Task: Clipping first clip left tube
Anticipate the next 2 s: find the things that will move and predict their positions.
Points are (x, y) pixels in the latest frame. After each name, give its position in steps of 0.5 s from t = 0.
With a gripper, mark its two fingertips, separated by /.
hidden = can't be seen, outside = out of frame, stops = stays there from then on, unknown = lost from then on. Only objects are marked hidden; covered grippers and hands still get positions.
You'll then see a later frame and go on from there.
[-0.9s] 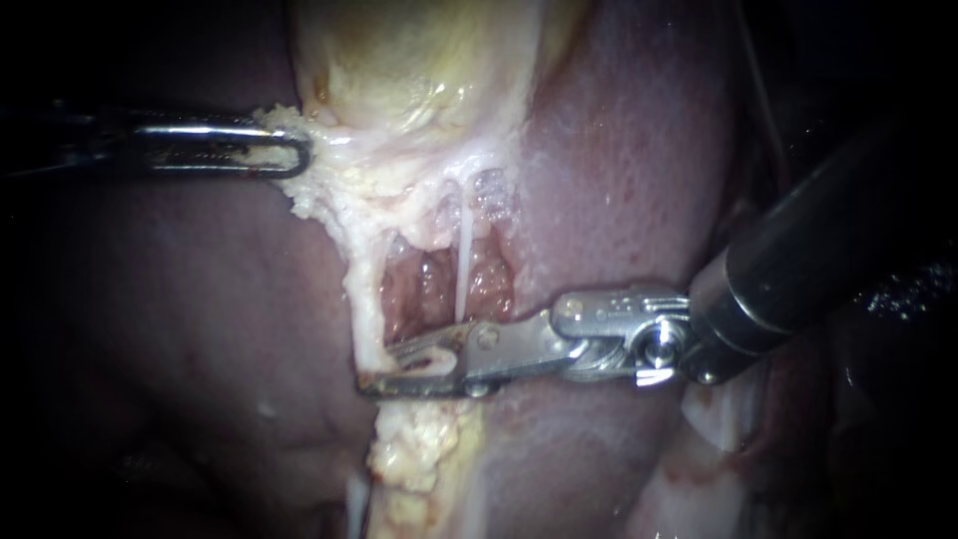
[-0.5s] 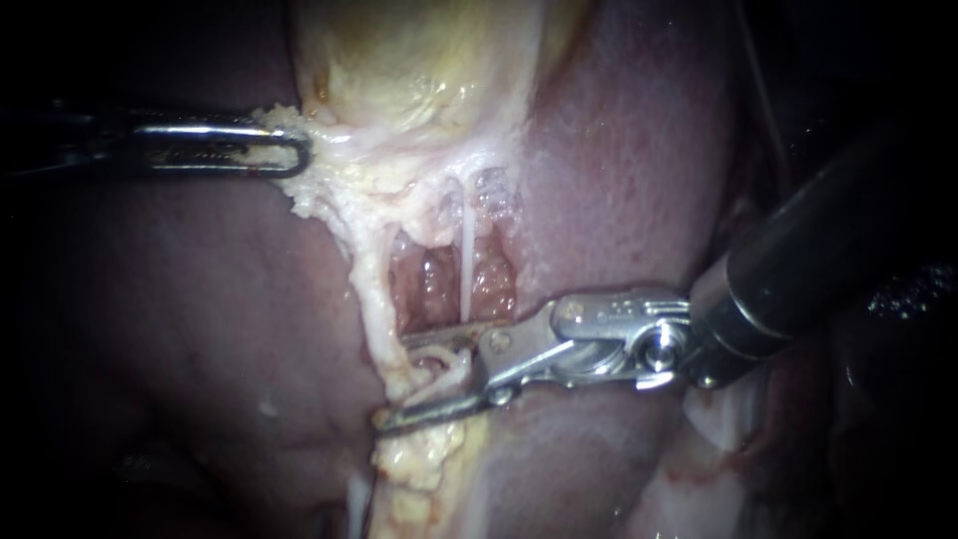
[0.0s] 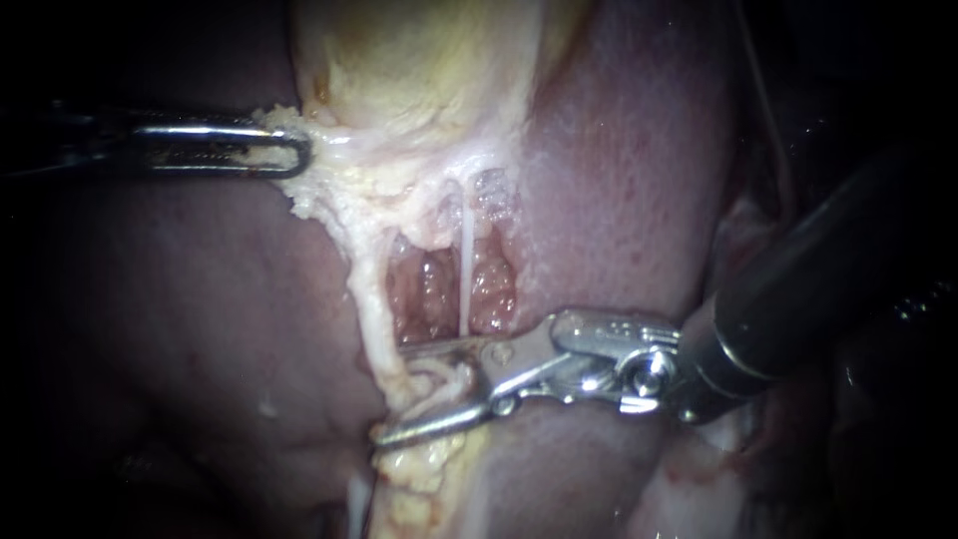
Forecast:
white surgical clip: (428, 385) (370, 389) (392, 422) (380, 420) (372, 411)
thick white tissue tube: (376, 323) (361, 322) (367, 341) stops
right gripper: (367, 358)/(374, 442) (302, 367)/(305, 440) (324, 398)/(332, 478) (318, 411)/(322, 458) (312, 413)/(316, 438)

